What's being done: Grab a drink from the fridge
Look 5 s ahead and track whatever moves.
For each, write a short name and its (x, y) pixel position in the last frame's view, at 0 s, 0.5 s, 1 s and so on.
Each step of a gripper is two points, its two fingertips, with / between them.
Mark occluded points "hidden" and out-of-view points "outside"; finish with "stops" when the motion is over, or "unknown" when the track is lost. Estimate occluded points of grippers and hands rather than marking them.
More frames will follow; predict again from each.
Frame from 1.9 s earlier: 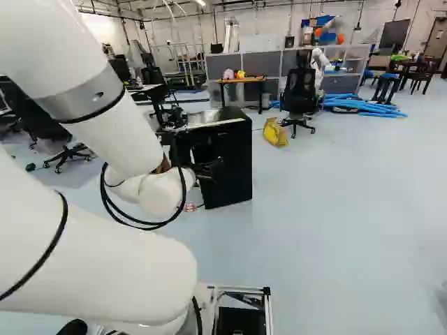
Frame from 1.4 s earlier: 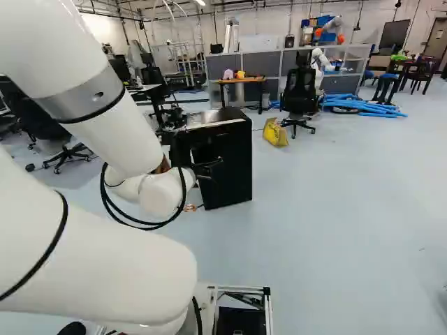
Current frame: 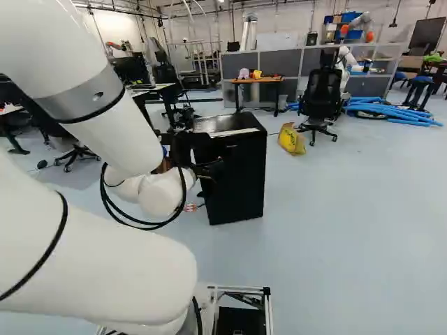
black mini fridge door: (233, 178) (247, 184) (257, 190) (261, 193) stops
black gripper with orange fingertips: (222, 159)/(193, 151) (222, 159)/(193, 151) (222, 159)/(193, 151) (222, 159)/(193, 151) (223, 159)/(194, 151) (226, 160)/(198, 150) (226, 158)/(198, 148) (227, 160)/(200, 149) (228, 161)/(202, 150) stops

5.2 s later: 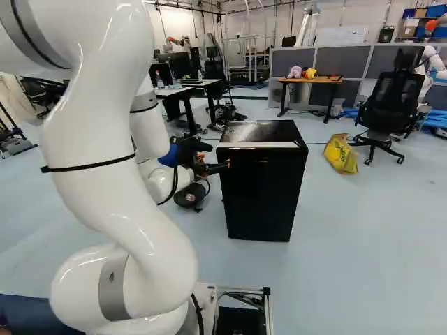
black gripper with orange fingertips: (230, 161)/(205, 150) (230, 160)/(207, 150) (231, 160)/(208, 150) (232, 159)/(210, 150) (233, 158)/(213, 150) (235, 158)/(216, 150) (237, 159)/(217, 151) (238, 160)/(218, 151) (239, 162)/(218, 153) (237, 165)/(217, 156) (236, 167)/(217, 158)

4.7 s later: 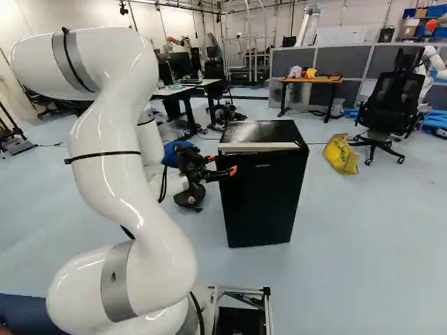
black mini fridge door: (261, 196) (261, 197) (261, 198) (262, 200) (263, 203) (267, 209) (273, 214) (278, 217) (282, 221) stops
black gripper with orange fingertips: (236, 166)/(217, 157) (236, 168)/(218, 159) (237, 171)/(220, 160) (240, 176)/(225, 162) (244, 185)/(230, 167) (246, 197)/(236, 175) (246, 209)/(241, 183) (247, 214)/(247, 186) (247, 218)/(252, 187) (255, 219)/(264, 187) (264, 219)/(278, 187)

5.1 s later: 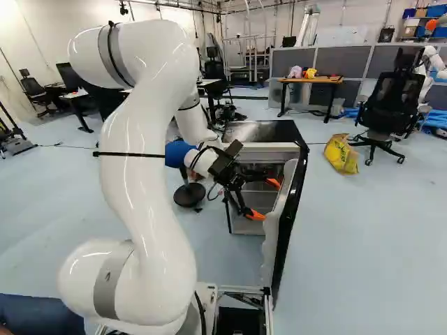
black mini fridge door: (285, 223) (288, 224) (302, 228) (315, 228) (326, 228) (337, 226) (342, 225) stops
black gripper with orange fingertips: (266, 218)/(281, 187) (274, 220)/(293, 189) (283, 222)/(307, 194) (295, 220)/(323, 194) (309, 218)/(339, 192) (324, 215)/(355, 188) (332, 213)/(360, 184) (332, 217)/(358, 186) (333, 220)/(353, 187) (335, 213)/(341, 179) (327, 204)/(320, 172)

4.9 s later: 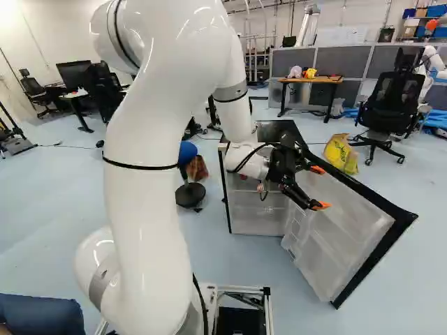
black gripper with orange fingertips: (330, 205)/(325, 172) (316, 197)/(302, 168) (302, 187)/(283, 164) (292, 185)/(269, 164) (281, 184)/(257, 165) (276, 186)/(250, 169) (272, 187)/(246, 172) (270, 188)/(243, 174) (270, 189)/(242, 177) stops

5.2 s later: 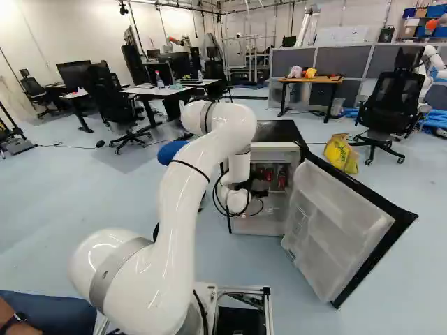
black gripper with orange fingertips: (269, 191)/(241, 180) (269, 188)/(242, 179) (270, 185)/(244, 176) (271, 182)/(246, 174) (271, 180)/(249, 173) (269, 178)/(252, 174) (266, 177)/(256, 174) stops

